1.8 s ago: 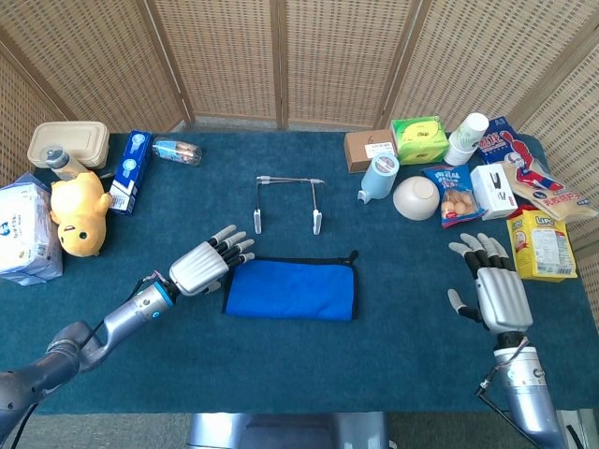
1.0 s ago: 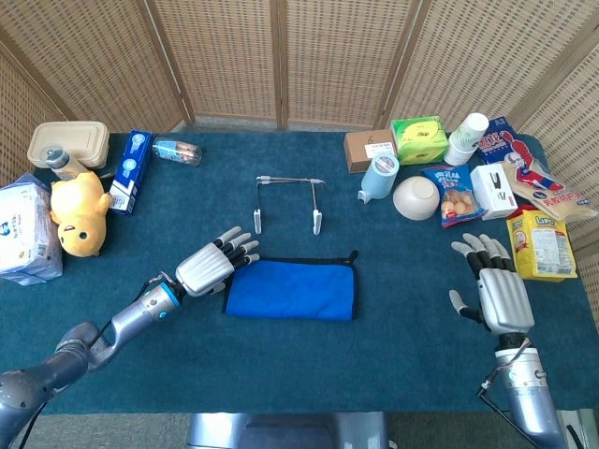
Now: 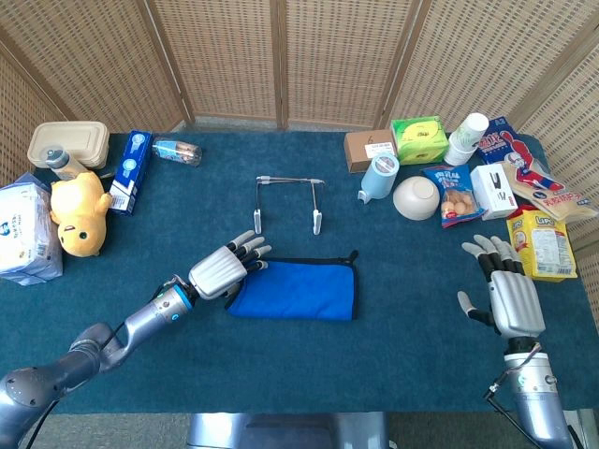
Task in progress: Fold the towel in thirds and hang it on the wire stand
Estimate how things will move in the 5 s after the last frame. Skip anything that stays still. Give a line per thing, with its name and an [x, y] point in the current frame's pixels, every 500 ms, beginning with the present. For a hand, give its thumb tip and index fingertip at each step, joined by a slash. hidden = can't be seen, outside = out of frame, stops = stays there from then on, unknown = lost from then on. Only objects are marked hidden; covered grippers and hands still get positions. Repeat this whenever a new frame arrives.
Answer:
blue towel with black trim: [291, 289] [293, 289] [293, 289] [294, 289] [293, 288] [290, 282] [269, 262] [262, 229] [280, 206] [278, 192] [287, 187]
left robot hand: [238, 288]/[267, 265] [245, 289]/[261, 275] [243, 288]/[255, 278] [247, 288]/[256, 278] [243, 285]/[253, 275] [238, 273]/[242, 262] [241, 246]/[241, 234] [244, 208]/[242, 196] [262, 180]/[260, 168] [272, 160]/[269, 150] [281, 152]/[278, 142]
right robot hand: [461, 293]/[463, 245] [465, 293]/[470, 245] [467, 293]/[473, 244] [472, 291]/[479, 242] [473, 291]/[480, 242] [475, 292]/[484, 243] [476, 293]/[486, 244] [478, 296]/[488, 248] [479, 299]/[490, 251] [487, 304]/[499, 255] [490, 305]/[504, 256]

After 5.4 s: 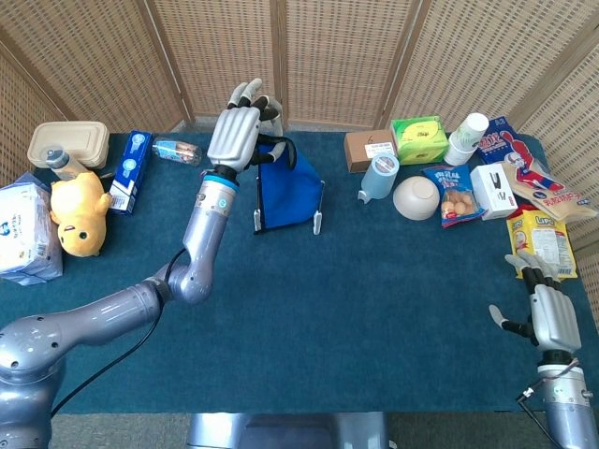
blue towel with black trim: [287, 185] [288, 183] [288, 185] [288, 187] [288, 195] stops
left robot hand: [284, 144]/[280, 136] [286, 140]/[283, 132] [286, 144]/[283, 135] [289, 149]/[288, 140] [291, 153]/[296, 109] [282, 152]/[288, 85] [257, 171]/[261, 103] [199, 232]/[201, 164] [133, 302]/[131, 235] [81, 344]/[70, 283] [61, 356]/[45, 298]
right robot hand: [491, 307]/[506, 256] [494, 307]/[509, 257] [495, 306]/[511, 257] [499, 306]/[516, 256] [502, 305]/[520, 255] [503, 299]/[520, 247] [503, 291]/[518, 237] [502, 288]/[517, 232] [502, 292]/[515, 236] [501, 305]/[513, 249] [500, 311]/[510, 256]

